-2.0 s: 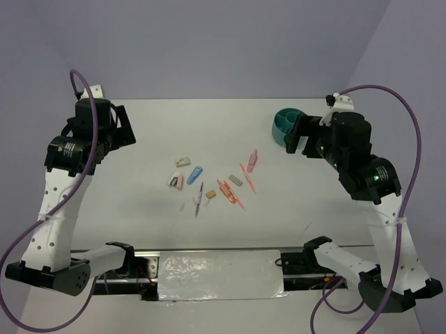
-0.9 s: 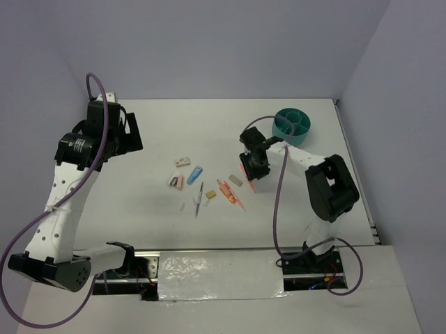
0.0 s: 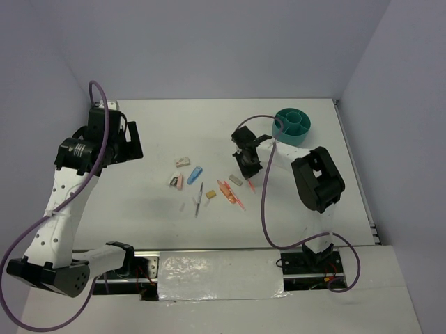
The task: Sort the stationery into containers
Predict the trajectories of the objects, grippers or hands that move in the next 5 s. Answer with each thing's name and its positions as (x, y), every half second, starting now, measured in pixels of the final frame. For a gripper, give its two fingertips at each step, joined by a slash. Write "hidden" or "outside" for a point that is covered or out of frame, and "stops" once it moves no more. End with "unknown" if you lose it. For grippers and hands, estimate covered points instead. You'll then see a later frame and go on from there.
slim orange pen: (247, 178) (248, 151) (260, 154) (261, 164) (260, 164) (256, 162) (243, 156) (227, 164) (223, 170) (222, 164) (222, 159)
clear pen cap: (182, 207) (182, 207) (182, 207) (182, 207) (181, 207) (183, 192) (193, 142) (207, 126) (214, 125) stops
robot's left gripper: (108, 156)/(136, 151) (131, 166)/(157, 162) (168, 199)/(183, 198) (174, 205)/(186, 205) (177, 206)/(183, 205) (177, 204)/(179, 204) (190, 131)/(192, 131) (208, 121)/(208, 121) (213, 120)/(213, 120) stops
robot's right gripper: (247, 177)/(248, 177) (248, 158)/(249, 158) (261, 157)/(262, 157) (260, 164)/(261, 164) (260, 164)/(260, 164) (258, 163)/(259, 163) (239, 158)/(240, 157) (225, 162)/(225, 162) (222, 171)/(222, 171) (221, 162)/(221, 162) (221, 158)/(222, 157)

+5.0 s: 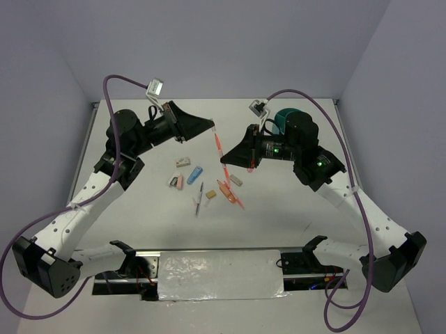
slim orange pen: (222, 159) (223, 155) (220, 148) (217, 138) (216, 135) stops
clear pen cap: (213, 126) (213, 126) (212, 124) (210, 114) (210, 110) (210, 108) (213, 104) (213, 104) (213, 105) (214, 105) hidden
robot's left gripper: (212, 122)/(213, 121) (213, 122)/(214, 122) (212, 122)/(212, 122) (211, 122)/(216, 123) (214, 123)/(217, 125) (216, 124)/(217, 125) (217, 120)/(217, 121) (212, 114)/(218, 120) (203, 100)/(210, 104) (208, 95)/(211, 100) (211, 98)/(213, 101)
robot's right gripper: (221, 158)/(222, 157) (223, 154)/(223, 154) (218, 146)/(218, 146) (216, 137)/(217, 137) (216, 135)/(216, 135) (213, 135)/(213, 134) (206, 138)/(207, 136) (205, 138)/(205, 137) stops

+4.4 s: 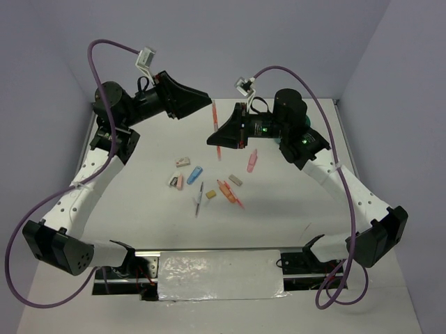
slim orange pen: (217, 131) (216, 131) (216, 132) (213, 128) (212, 123) (216, 126) (246, 121) hidden hidden hidden (295, 113)
clear pen cap: (214, 105) hidden hidden hidden hidden hidden (279, 98) hidden hidden hidden hidden
robot's left gripper: (207, 94)/(211, 98) (209, 99)/(212, 102) (220, 101)/(222, 104) (221, 105)/(221, 105) (211, 88)/(212, 88) (229, 100)/(231, 102) (188, 63)/(210, 57) (180, 150)/(203, 149) (176, 157)/(199, 159) (176, 160)/(199, 162) (174, 161)/(197, 162)
robot's right gripper: (207, 140)/(207, 139) (207, 140)/(207, 139) (207, 141)/(207, 140) (207, 140)/(207, 140) (198, 127)/(198, 126) (204, 135)/(204, 134) (226, 137)/(226, 136) (293, 93)/(294, 93) (299, 99)/(300, 100) (295, 112)/(296, 113) (289, 109)/(298, 110)

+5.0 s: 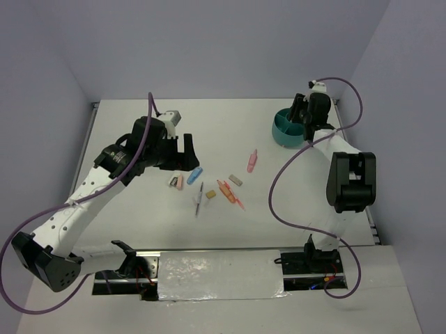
slim pink pen: (235, 196) (235, 196) (235, 196) (235, 195) (234, 195) (234, 194) (239, 178) (249, 175) (256, 181) (255, 183) (254, 184)
robot's left gripper: (175, 160)/(198, 162) (148, 156)/(172, 150) (148, 174)/(172, 170) (145, 176)/(170, 173) (148, 180)/(172, 178) (150, 180)/(174, 178) (153, 186)/(177, 183) (175, 196)/(191, 192) (183, 197)/(196, 192) (186, 199)/(197, 195) (187, 202)/(194, 199)
robot's right gripper: (290, 110)/(299, 111) (219, 152)/(230, 147) (236, 200)/(243, 196) (235, 193)/(240, 190) (234, 198)/(238, 196) (232, 194)/(236, 192) (235, 191)/(236, 190) (247, 167)/(248, 167) (254, 179)/(255, 179) stops

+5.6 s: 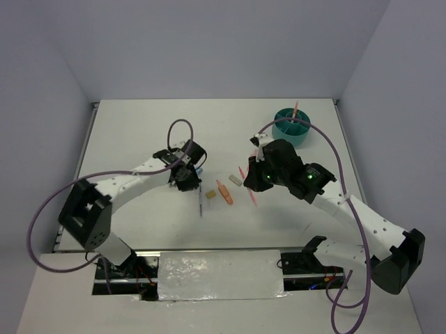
slim pink pen: (247, 186) (227, 181) (228, 175) (230, 172) (230, 172) (231, 170) (231, 168) (228, 159) (224, 150) (225, 150) (225, 146)
clear pen cap: (189, 191) (218, 125) (223, 131) (224, 139) (223, 139) (223, 139) (224, 140) (223, 136) (220, 128) (221, 127) (220, 122)
robot's left gripper: (193, 188)/(195, 187) (216, 118)/(217, 119) (222, 124)/(223, 125) (224, 134)/(225, 134) (222, 134)/(223, 134) (223, 134)/(224, 135) (224, 135)/(225, 136) (224, 134)/(225, 134) (224, 133)/(229, 135) (228, 136)/(230, 137) (229, 131)/(230, 132)
robot's right gripper: (246, 183)/(247, 182) (225, 176)/(226, 176) (227, 171)/(227, 171) (228, 168)/(228, 168) (229, 167)/(229, 167) (229, 167)/(229, 167) (229, 166)/(229, 165) (228, 155)/(228, 154) (223, 146)/(223, 146) (221, 148)/(222, 145) (215, 147)/(215, 146)

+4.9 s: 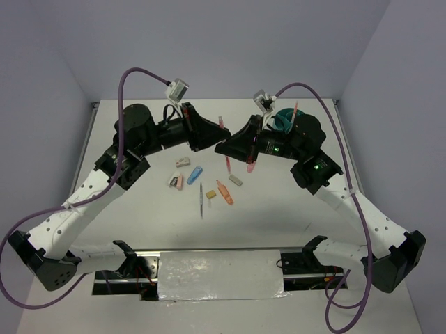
slim pink pen: (225, 146) (225, 145) (226, 147) (220, 138) (216, 130) (235, 127) hidden hidden (296, 113) stops
clear pen cap: (220, 122) (220, 122) hidden hidden hidden hidden hidden hidden hidden (298, 104) (298, 104)
robot's left gripper: (229, 131)/(230, 132) (220, 117)/(232, 127) (222, 117)/(228, 121) (222, 115)/(223, 115) (222, 109)/(223, 110) (203, 110)/(227, 113) (179, 145)/(203, 142) (177, 170)/(200, 169) (176, 170)/(199, 169) (163, 169)/(187, 165) (149, 169)/(173, 161)
robot's right gripper: (215, 146)/(215, 146) (215, 148)/(215, 147) (216, 150)/(216, 149) (211, 139)/(212, 139) (201, 137)/(202, 136) (214, 138)/(215, 138) (284, 102)/(286, 102) (300, 95)/(301, 96) (293, 105)/(300, 106) (284, 95)/(297, 97) (213, 176)/(221, 173)

